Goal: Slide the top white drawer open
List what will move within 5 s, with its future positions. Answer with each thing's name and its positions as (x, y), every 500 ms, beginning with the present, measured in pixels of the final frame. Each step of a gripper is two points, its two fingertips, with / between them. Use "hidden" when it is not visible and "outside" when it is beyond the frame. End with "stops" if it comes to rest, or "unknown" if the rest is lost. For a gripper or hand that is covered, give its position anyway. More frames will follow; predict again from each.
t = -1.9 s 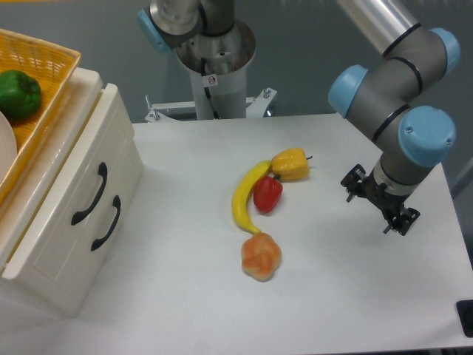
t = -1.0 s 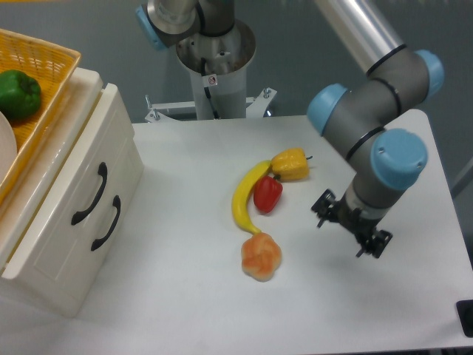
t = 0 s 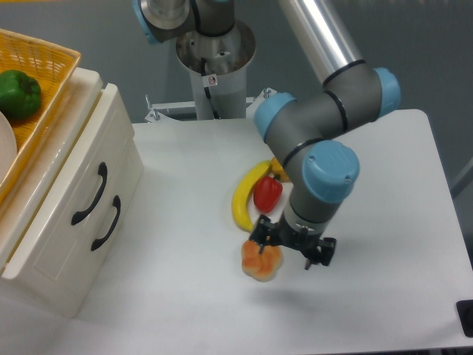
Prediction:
gripper: (303, 265)/(260, 250) (249, 230)/(206, 215) (198, 210)/(155, 190) (159, 211)/(117, 189) (140, 214)/(99, 191) (135, 212)/(93, 191) (135, 210)/(94, 189) (133, 211)/(92, 191) (134, 218)/(93, 196) (140, 218)/(99, 197) (143, 218)/(103, 196)

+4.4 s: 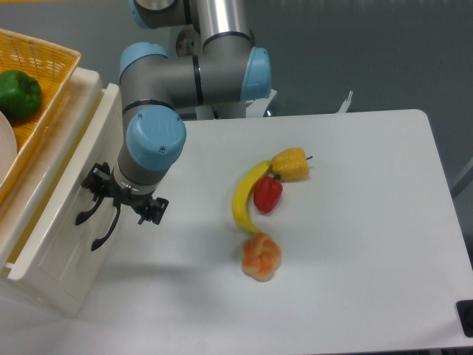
top white drawer: (66, 188) (69, 189) (73, 189) (77, 190) (83, 192) (88, 194) (93, 195) (97, 196) (100, 197) (102, 198) (105, 198)
gripper: (140, 218)/(99, 198) (142, 218)/(102, 196) (152, 219)/(112, 198) (163, 220)/(122, 200) (176, 221)/(135, 202) (189, 223)/(147, 204) (197, 227)/(155, 207) (207, 228)/(166, 209) (212, 229)/(171, 210) (219, 232)/(178, 213) (225, 233)/(183, 214)

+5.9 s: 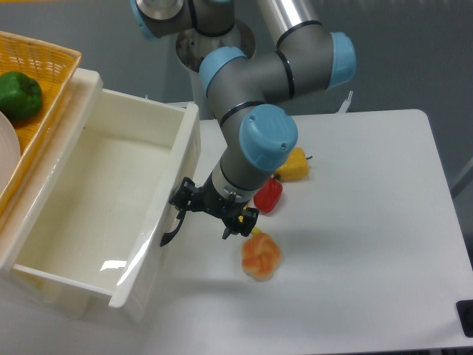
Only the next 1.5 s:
gripper: (222, 233)/(181, 215) (227, 235)/(185, 216) (258, 249)/(215, 231) (309, 251)/(269, 231)

